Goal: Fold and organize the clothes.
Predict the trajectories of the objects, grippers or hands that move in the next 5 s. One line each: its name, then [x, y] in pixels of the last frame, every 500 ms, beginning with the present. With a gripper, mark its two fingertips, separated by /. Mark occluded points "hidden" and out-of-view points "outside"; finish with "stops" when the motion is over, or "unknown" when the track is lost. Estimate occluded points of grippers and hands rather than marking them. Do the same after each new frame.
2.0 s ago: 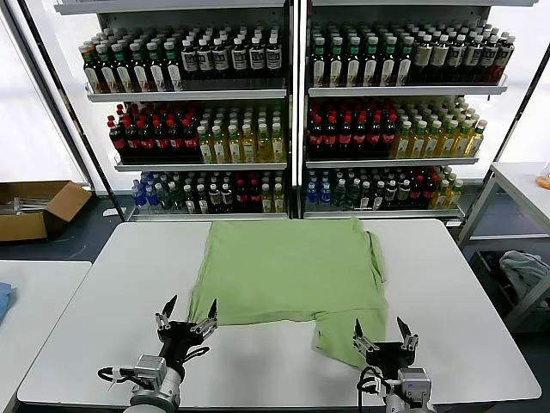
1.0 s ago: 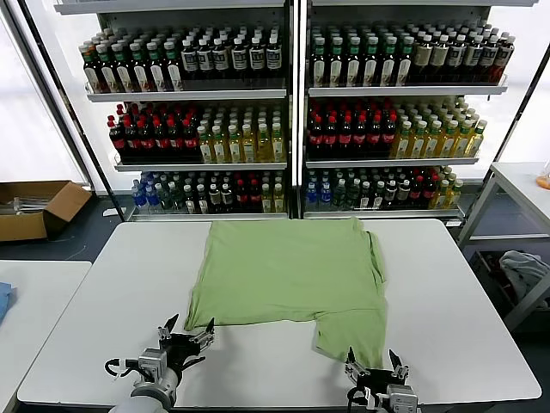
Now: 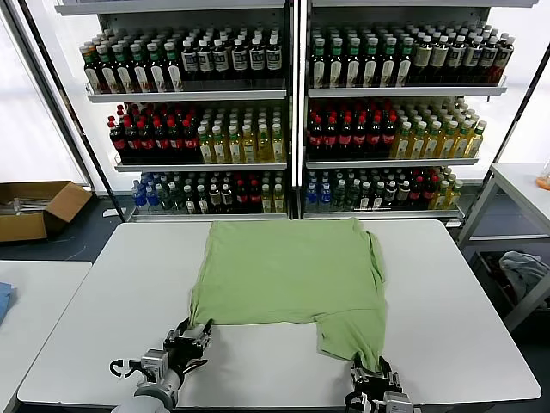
green T-shirt: [293, 280] [293, 281] [292, 280] [291, 269] [291, 260] [290, 255] stops
robot's left gripper: [191, 322]/[210, 324] [203, 323]/[206, 323] [207, 306]/[208, 306] [207, 283]/[209, 283] [208, 267]/[210, 267] [209, 259]/[211, 259] [201, 257]/[212, 257] [189, 264]/[217, 264] [187, 268]/[217, 269] [183, 273]/[214, 274] [186, 275]/[216, 276]
robot's right gripper: [378, 363]/[360, 360] [373, 356]/[371, 356] [378, 330]/[375, 329] [382, 290]/[379, 290] [375, 258]/[372, 258] [359, 241]/[357, 241] [363, 242]/[349, 241] [380, 246]/[350, 240] [401, 263]/[369, 257] [402, 273]/[370, 268] [397, 277]/[365, 273]

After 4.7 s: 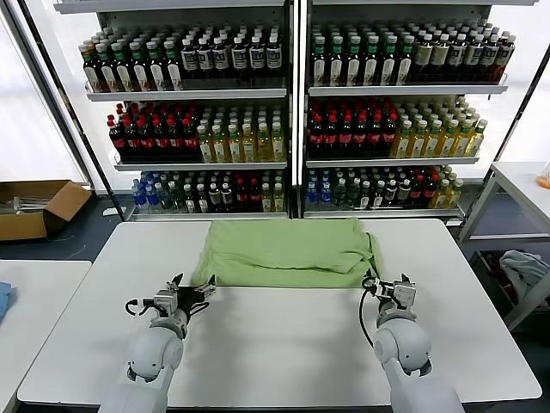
green T-shirt: [290, 254] [290, 254] [290, 255] [290, 259] [292, 275] [297, 301] [299, 311] stops
robot's left gripper: [184, 274]/[214, 275] [187, 277]/[216, 278] [199, 284]/[210, 284] [201, 286]/[203, 286] [195, 301]/[197, 301] [191, 349]/[194, 349] [193, 355]/[213, 359] [181, 333]/[219, 339] [182, 324]/[219, 330] [189, 304]/[223, 311] [196, 275]/[228, 284]
robot's right gripper: [402, 276]/[369, 271] [394, 279]/[364, 275] [385, 284]/[373, 283] [379, 290]/[376, 290] [393, 313]/[390, 313] [408, 355]/[399, 354] [427, 352]/[395, 347] [429, 331]/[390, 326] [412, 309]/[377, 306] [394, 274]/[360, 271] [383, 240]/[352, 237]

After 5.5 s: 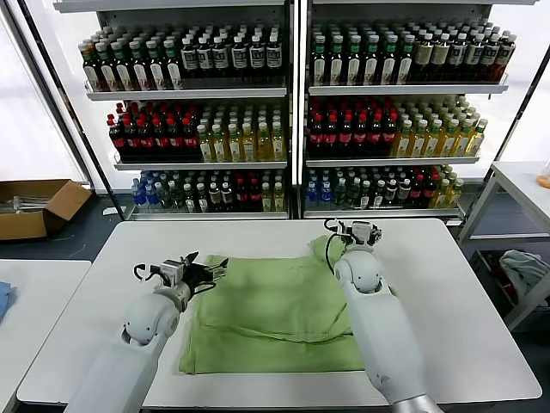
green T-shirt: [299, 311] [299, 311] [299, 311] [299, 311] [299, 311] [299, 311] [297, 311] [292, 310] [288, 308] [286, 309] [287, 316]
robot's left gripper: [199, 254]/[228, 260] [194, 253]/[220, 258] [193, 255]/[220, 260] [200, 254]/[227, 260] [200, 251]/[227, 257] [206, 259]/[231, 265] [217, 266]/[227, 268] [221, 264]/[222, 265] [218, 252]/[219, 252] [212, 254]/[214, 254] [212, 274]/[214, 274]
robot's right gripper: [372, 226]/[343, 223] [361, 236]/[334, 234] [358, 240]/[331, 238] [358, 245]/[332, 243] [358, 249]/[332, 248] [359, 253]/[332, 252] [355, 256]/[339, 255] [350, 255]/[348, 255] [350, 239]/[348, 239] [361, 230]/[359, 229] [370, 257]/[367, 257]

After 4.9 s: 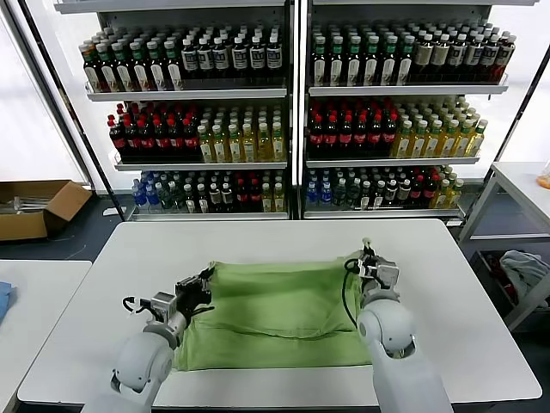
green T-shirt: [286, 314] [288, 326] [288, 331] [289, 332] [290, 332] [290, 332] [290, 332] [270, 330] [220, 324] [170, 317] [160, 316]
robot's left gripper: [212, 268]/[213, 269] [210, 296]/[211, 296] [208, 310]/[210, 310] [204, 306]/[212, 308] [186, 296]/[214, 302] [171, 308]/[206, 312] [176, 317]/[209, 319] [188, 324]/[202, 325] [172, 307]/[174, 307] [75, 276]/[78, 276] [109, 280]/[112, 280]
robot's right gripper: [369, 250]/[367, 250] [376, 281]/[374, 280] [377, 299]/[375, 298] [379, 310]/[375, 310] [402, 310]/[377, 308] [417, 301]/[379, 298] [419, 303]/[380, 299] [419, 301]/[380, 297] [418, 298]/[379, 294] [415, 295]/[376, 291] [421, 299]/[382, 294]

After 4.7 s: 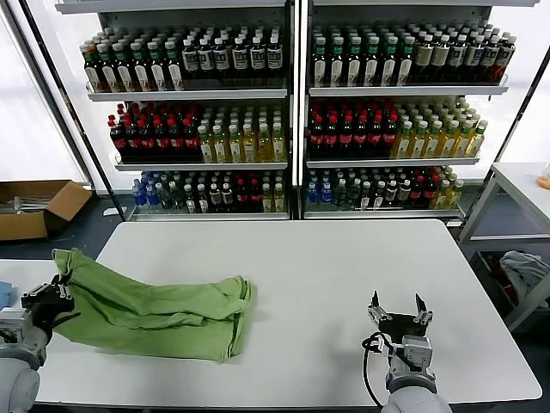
green T-shirt: [150, 315] [167, 317] [185, 319] [199, 320] stops
robot's left gripper: [66, 271]/[69, 271] [146, 285]/[148, 285] [204, 292]/[206, 293] [227, 294]/[230, 295] [236, 310]/[256, 314] [240, 296]/[272, 297] [165, 284]/[200, 286] [145, 298]/[180, 301] [143, 307]/[177, 310] [142, 315]/[174, 316] [153, 316]/[169, 315]
robot's right gripper: [416, 296]/[377, 292] [425, 301]/[385, 296] [430, 310]/[390, 304] [428, 315]/[388, 310] [426, 318]/[386, 312] [420, 316]/[381, 312] [411, 313]/[373, 309] [412, 315]/[373, 311] stops

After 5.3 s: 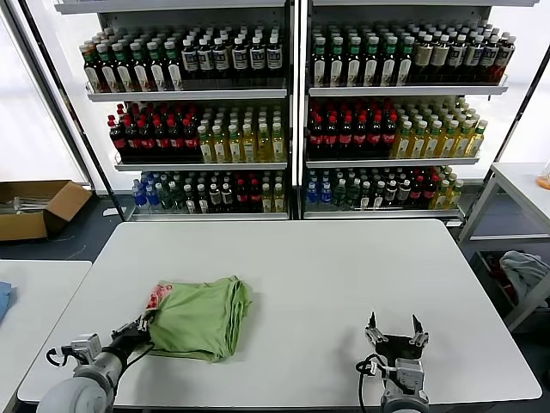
green T-shirt: [196, 319] [150, 306] [105, 295] [159, 298] [213, 300] [267, 303] [281, 317] [287, 324] [287, 324] [287, 324] [330, 303]
robot's left gripper: [154, 312]/[158, 312] [115, 287]/[117, 287] [76, 262]/[79, 261] [195, 287]/[198, 287] [275, 301]/[279, 301] [285, 284]/[307, 286] [281, 281]/[311, 284] [252, 275]/[283, 276] [212, 276]/[245, 275] [201, 276]/[234, 274] [197, 274]/[230, 271]
robot's right gripper: [412, 317]/[374, 313] [413, 313]/[375, 309] [413, 310]/[375, 307] [412, 311]/[374, 309] [415, 319]/[376, 316] [395, 318]/[359, 316] [376, 310]/[341, 308] [379, 305]/[345, 299] [343, 328]/[320, 321] [332, 332]/[323, 329] [369, 300]/[367, 300]

